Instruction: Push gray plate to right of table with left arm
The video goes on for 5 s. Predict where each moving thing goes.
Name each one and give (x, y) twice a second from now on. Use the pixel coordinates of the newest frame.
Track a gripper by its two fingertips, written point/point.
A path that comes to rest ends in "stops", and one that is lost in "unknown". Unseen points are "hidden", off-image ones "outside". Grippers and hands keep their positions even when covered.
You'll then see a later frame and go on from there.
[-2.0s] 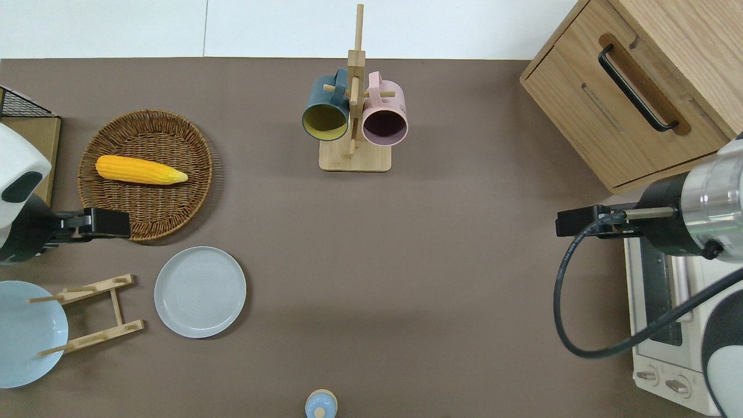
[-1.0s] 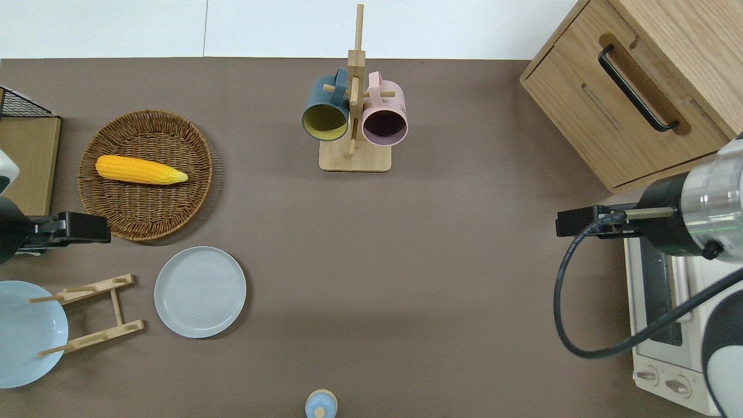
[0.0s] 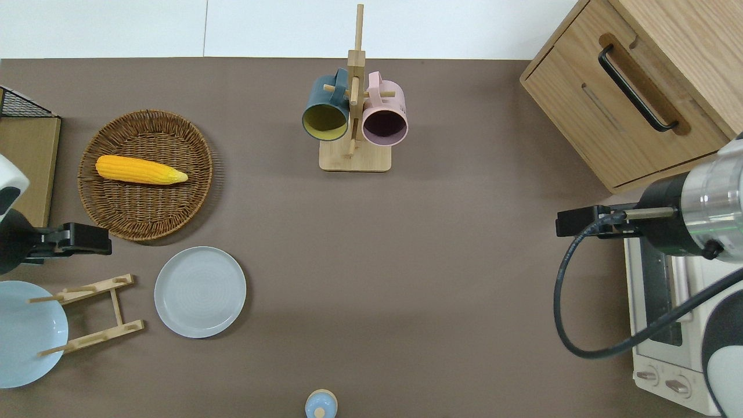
gray plate: (201, 291) (201, 291) (201, 291) (201, 291) (201, 291) (201, 291) (201, 291) (201, 292) (200, 293) (206, 294) (229, 292)
robot's left gripper: (109, 248)/(45, 258) (118, 253)/(62, 263) (140, 265)/(89, 273) (149, 277)/(101, 283) (160, 294)/(116, 298) (170, 306)/(128, 309) (169, 307)/(132, 311) (173, 305)/(147, 308) (166, 304)/(162, 304) (168, 303)/(167, 303) (192, 301)/(190, 302)

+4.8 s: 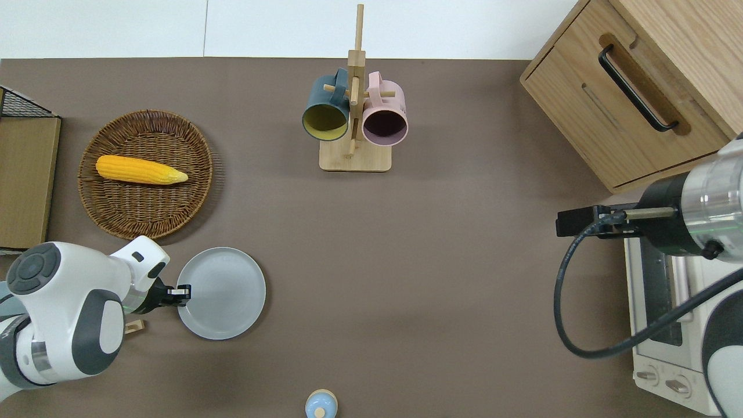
gray plate: (221, 293) (242, 292) (276, 293) (305, 292) (322, 289) (342, 289) (360, 287) (386, 285) (413, 285) (428, 286) (434, 286)
robot's left gripper: (183, 302)/(181, 302) (206, 301)/(204, 301) (237, 302)/(235, 302) (266, 302)/(264, 303) (285, 301)/(283, 301) (305, 303)/(303, 303) (324, 301)/(322, 302) (354, 299)/(352, 299) (376, 298)/(374, 299) (390, 299)/(388, 300) (397, 300)/(394, 301)

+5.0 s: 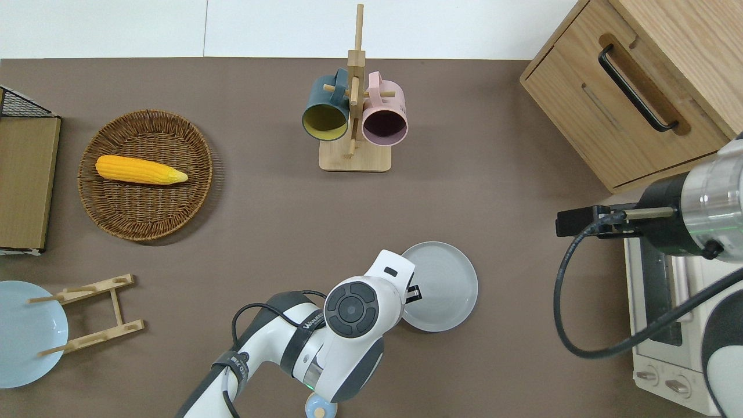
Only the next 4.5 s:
robot's left gripper: (397, 300)/(394, 301) (412, 295)/(378, 305) (401, 286)/(359, 293) (319, 256)/(272, 262) (246, 228)/(195, 238) (182, 223)/(127, 233) (157, 224)/(95, 235) (129, 238)/(63, 247) (126, 245)/(58, 254) (125, 245)/(56, 254)

